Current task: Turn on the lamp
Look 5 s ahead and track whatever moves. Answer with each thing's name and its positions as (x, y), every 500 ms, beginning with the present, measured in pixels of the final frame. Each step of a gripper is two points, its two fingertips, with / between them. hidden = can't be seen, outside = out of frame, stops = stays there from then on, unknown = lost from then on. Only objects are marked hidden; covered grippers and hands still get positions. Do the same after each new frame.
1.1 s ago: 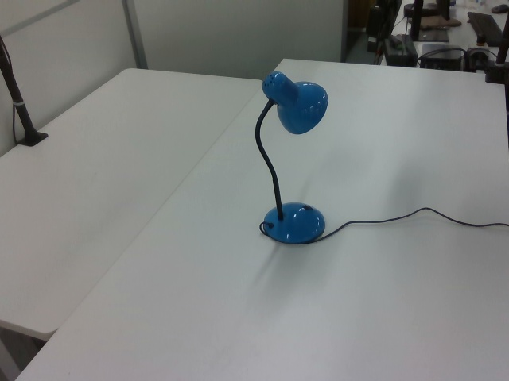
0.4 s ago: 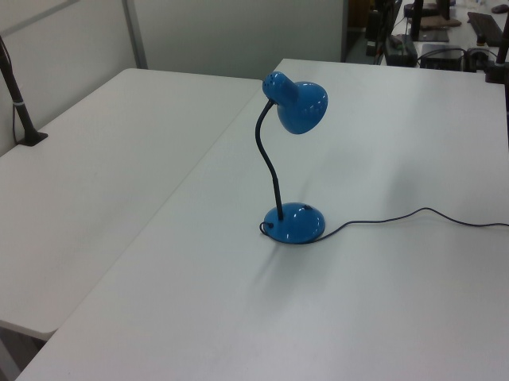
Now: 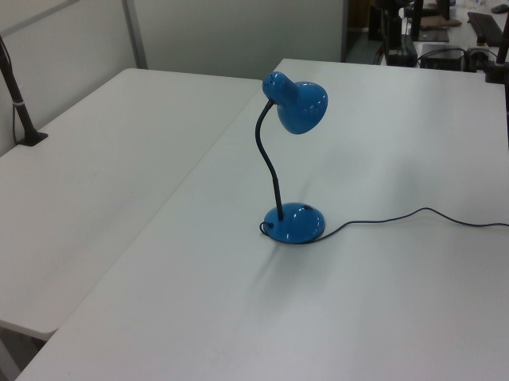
black robot gripper: (393, 64)/(389, 52) (401, 93)/(393, 81) (388, 133)/(387, 127) (364, 165)/(364, 163) (336, 189)/(337, 188) (321, 195)/(323, 194) (314, 198)/(316, 196) (312, 199)/(314, 197) (309, 201)/(312, 200) (307, 204)/(309, 203) (306, 206)/(308, 204)

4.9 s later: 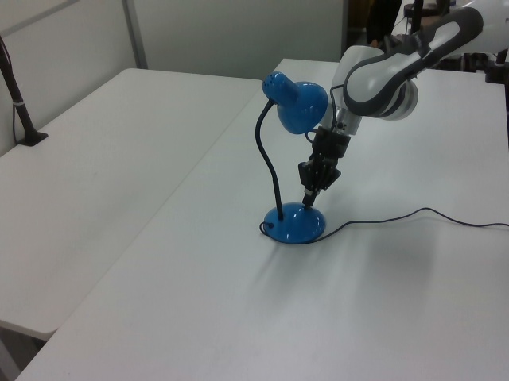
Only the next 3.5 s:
black robot gripper: (306, 206)/(309, 204) (302, 206)/(305, 205) (301, 206)/(304, 206) (302, 205)/(304, 204) (314, 188)/(317, 187) (340, 158)/(345, 154) (358, 117)/(372, 107) (365, 76)/(378, 67)

